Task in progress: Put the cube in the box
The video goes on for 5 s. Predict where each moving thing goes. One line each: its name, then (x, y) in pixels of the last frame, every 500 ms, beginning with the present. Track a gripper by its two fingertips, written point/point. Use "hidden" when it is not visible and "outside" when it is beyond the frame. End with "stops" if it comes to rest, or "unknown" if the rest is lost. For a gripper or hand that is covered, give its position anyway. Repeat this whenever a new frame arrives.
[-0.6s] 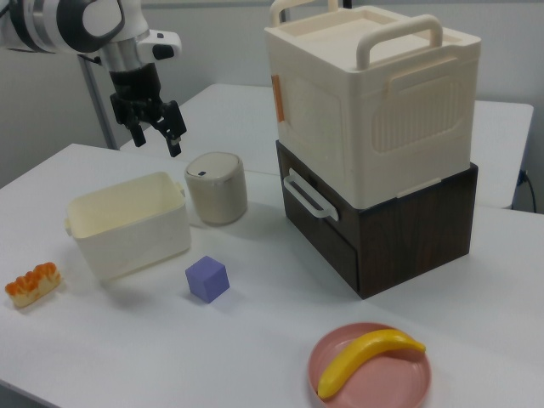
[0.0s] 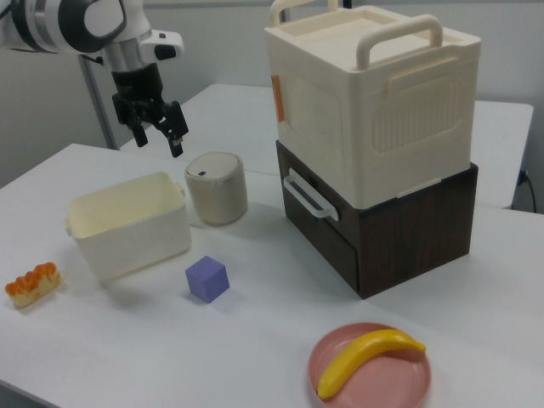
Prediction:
purple cube: (207, 279) (207, 279) (207, 279) (207, 279) (207, 279) (207, 279) (207, 279) (207, 279) (207, 279) (206, 276) (192, 236)
robot gripper: (142, 145)/(177, 155) (143, 145)/(178, 155) (151, 156)/(186, 168) (167, 183)/(201, 196) (184, 209)/(216, 225) (189, 229)/(221, 244) (193, 245)/(225, 260) (194, 256)/(227, 269) (194, 262)/(224, 276) (193, 267)/(216, 280) (180, 227)/(202, 241)

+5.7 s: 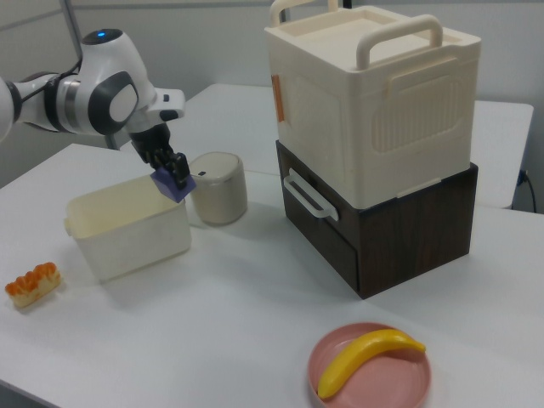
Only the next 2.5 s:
purple cube: (173, 181) (165, 198) (157, 215) (152, 225) stops
robot gripper: (162, 173)/(183, 186) (146, 174)/(172, 186) (131, 176)/(161, 187) (133, 175)/(164, 185) (162, 168)/(193, 181) (189, 161)/(218, 177)

